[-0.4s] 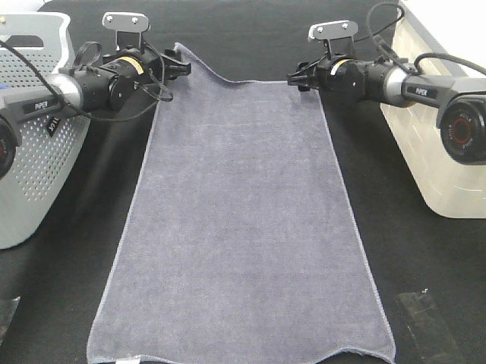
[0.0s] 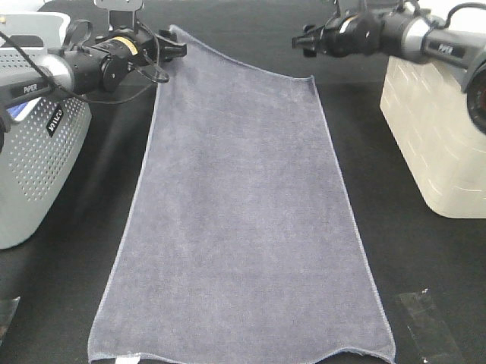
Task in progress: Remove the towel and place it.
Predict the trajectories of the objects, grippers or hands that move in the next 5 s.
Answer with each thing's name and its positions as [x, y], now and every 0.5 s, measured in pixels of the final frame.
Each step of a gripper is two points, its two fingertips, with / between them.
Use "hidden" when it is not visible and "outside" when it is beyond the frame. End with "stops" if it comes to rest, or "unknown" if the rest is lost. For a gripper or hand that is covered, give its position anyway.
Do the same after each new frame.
left gripper: [169, 33]/[175, 35] [162, 21]/[176, 23] [156, 9]/[177, 12] [152, 2]/[178, 5] outside outside outside outside outside outside outside
right gripper: [305, 42]/[328, 41] [308, 33]/[331, 31] [311, 23]/[334, 22] [313, 17]/[336, 15] outside [372, 19]/[424, 15] [414, 88]/[462, 86] [449, 157]/[484, 155] outside outside outside

